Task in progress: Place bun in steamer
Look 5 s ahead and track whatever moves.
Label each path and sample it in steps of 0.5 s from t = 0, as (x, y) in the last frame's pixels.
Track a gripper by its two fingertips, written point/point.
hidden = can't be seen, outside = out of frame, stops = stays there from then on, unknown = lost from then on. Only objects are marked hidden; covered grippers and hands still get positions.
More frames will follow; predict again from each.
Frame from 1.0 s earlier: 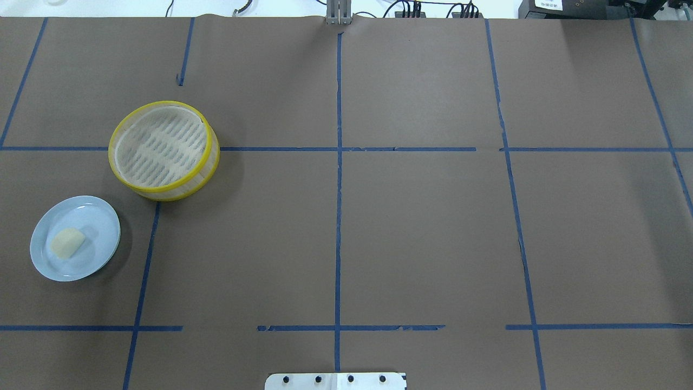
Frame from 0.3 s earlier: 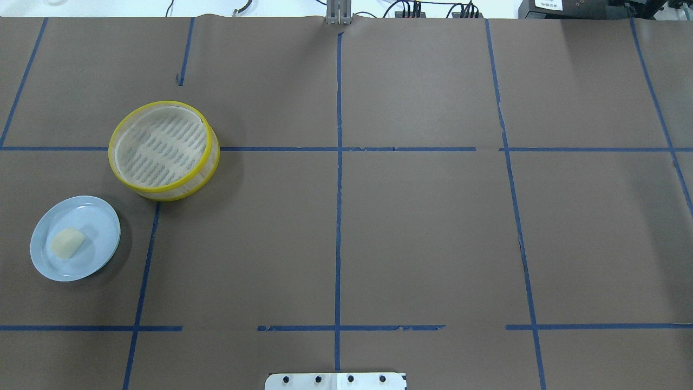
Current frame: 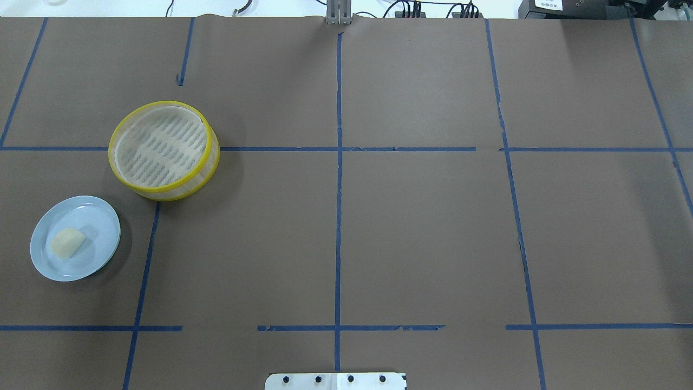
white bun: (67, 243) (67, 243) (67, 243) (67, 243) (67, 243) (67, 243) (67, 243) (67, 243) (76, 232) (97, 201) (118, 170)
robot's left gripper: outside outside outside/(11, 178) (30, 208)/(67, 219) (45, 225)/(81, 239) (47, 229)/(79, 244) (48, 232)/(78, 246) (55, 236)/(78, 247) (59, 239)/(77, 248) (69, 238)/(81, 243) (98, 191)/(108, 193)

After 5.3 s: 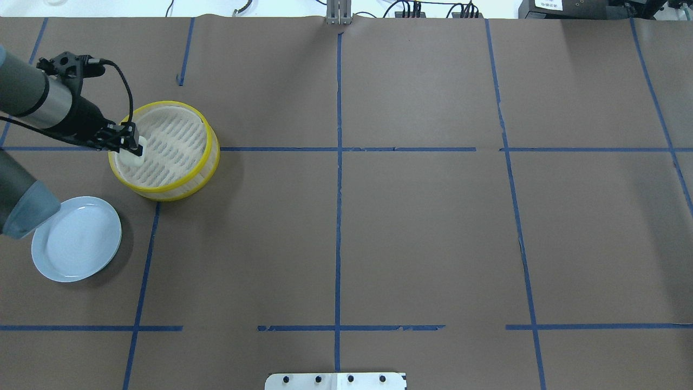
white bun: (131, 152) (144, 154) (156, 156) (166, 158) stops
robot's left gripper: (127, 155)/(137, 155) (143, 139)/(153, 138) (153, 147)/(164, 146) (163, 159)/(174, 157) (156, 159)/(178, 156) (87, 112)/(129, 109) outside outside outside outside outside

